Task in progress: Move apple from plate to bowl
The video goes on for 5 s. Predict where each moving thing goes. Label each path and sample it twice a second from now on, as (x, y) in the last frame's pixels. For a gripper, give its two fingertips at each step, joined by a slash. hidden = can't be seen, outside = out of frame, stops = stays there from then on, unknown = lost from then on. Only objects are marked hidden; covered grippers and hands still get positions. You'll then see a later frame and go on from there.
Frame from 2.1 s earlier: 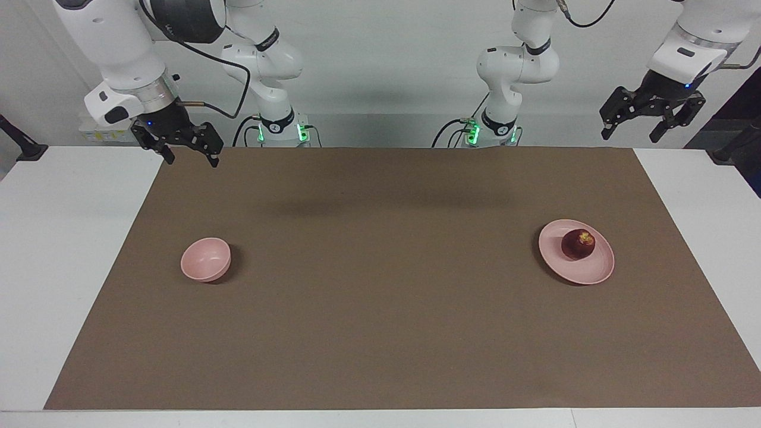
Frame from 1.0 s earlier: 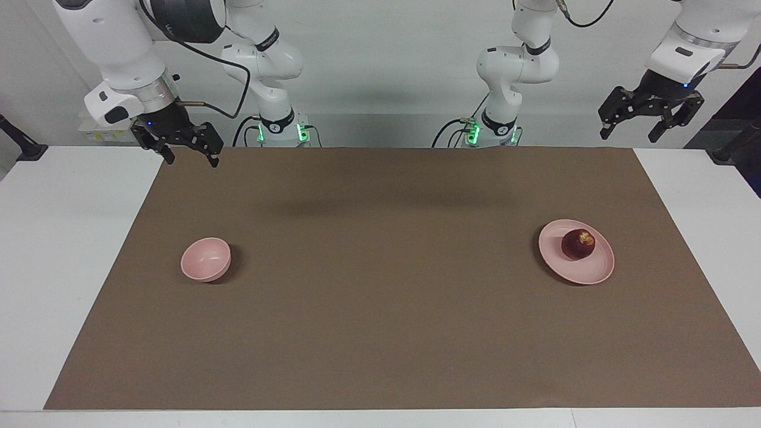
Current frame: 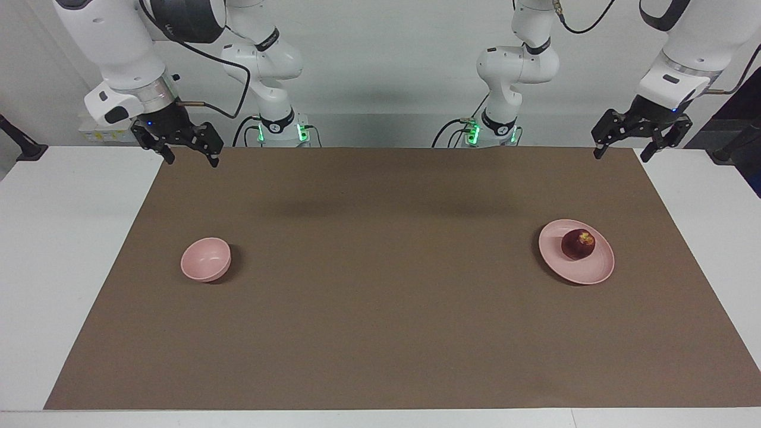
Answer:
red apple: (578, 244) (578, 244) (578, 244) (578, 244) (578, 244) (578, 244) (578, 244) (578, 244) (563, 233) (512, 224) (470, 213)
robot's left gripper: (599, 156)/(643, 159) (588, 177)/(629, 181) (584, 194)/(623, 200) (580, 219)/(617, 224) (573, 239)/(609, 243) (570, 244)/(605, 248) (565, 247)/(595, 250) (566, 248)/(592, 251) (554, 235)/(580, 239) (502, 225)/(523, 233) (459, 214)/(477, 222)
robot's right gripper: (173, 161)/(214, 163) (175, 161)/(216, 163) (226, 156)/(260, 162) (271, 149)/(296, 162) (309, 161)/(328, 179) (357, 183)/(370, 208) (380, 178)/(388, 207) (380, 175)/(387, 203) (382, 174)/(389, 203) (382, 177)/(389, 206) (388, 181)/(394, 208)

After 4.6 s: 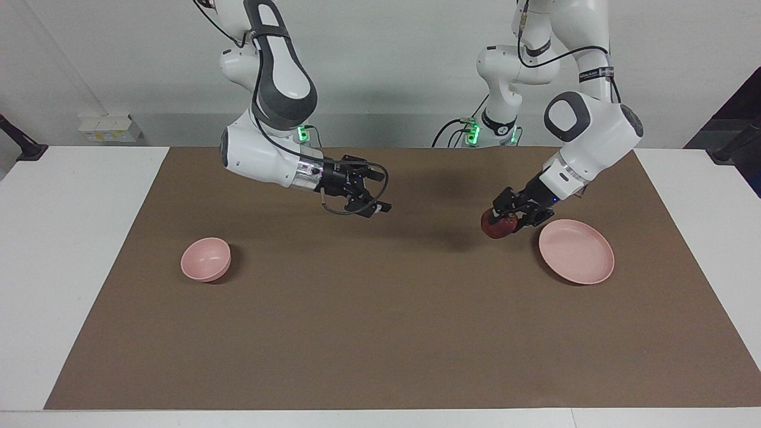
red apple: (498, 222) (461, 211) (433, 202) (418, 198) (414, 197) (414, 196) (414, 196) (411, 197) (393, 202) (357, 215) (309, 231)
robot's left gripper: (491, 223)/(511, 231) (451, 210)/(469, 220) (426, 198)/(442, 208) (411, 197)/(428, 207) (405, 196)/(422, 205) (405, 197)/(422, 206) (405, 197)/(422, 206) (406, 194)/(430, 207) (437, 210)/(465, 220) (499, 220)/(535, 227) (528, 196)/(568, 204)
robot's right gripper: (383, 179)/(390, 207) (389, 181)/(395, 209) (393, 192)/(399, 218) (400, 191)/(406, 217) (411, 188)/(417, 214) (416, 189)/(421, 211) (416, 189)/(421, 211) (413, 192)/(418, 213) (393, 200)/(400, 220) (353, 215)/(366, 230) (303, 233)/(320, 245)

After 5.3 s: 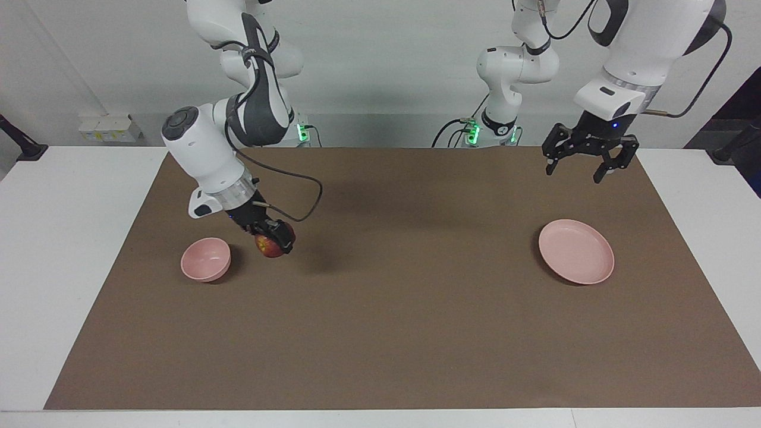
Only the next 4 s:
red apple: (275, 240) (212, 252) (194, 253) (202, 258) (211, 260) stops
robot's left gripper: (551, 173)/(595, 180) (580, 156)/(626, 162) (599, 150)/(644, 155) (603, 151)/(649, 155) stops
robot's right gripper: (267, 243)/(289, 251) (204, 254)/(230, 262) (185, 257)/(211, 264) (191, 258)/(218, 266) (177, 246)/(210, 254) (177, 208)/(213, 215) (172, 155)/(211, 161) stops

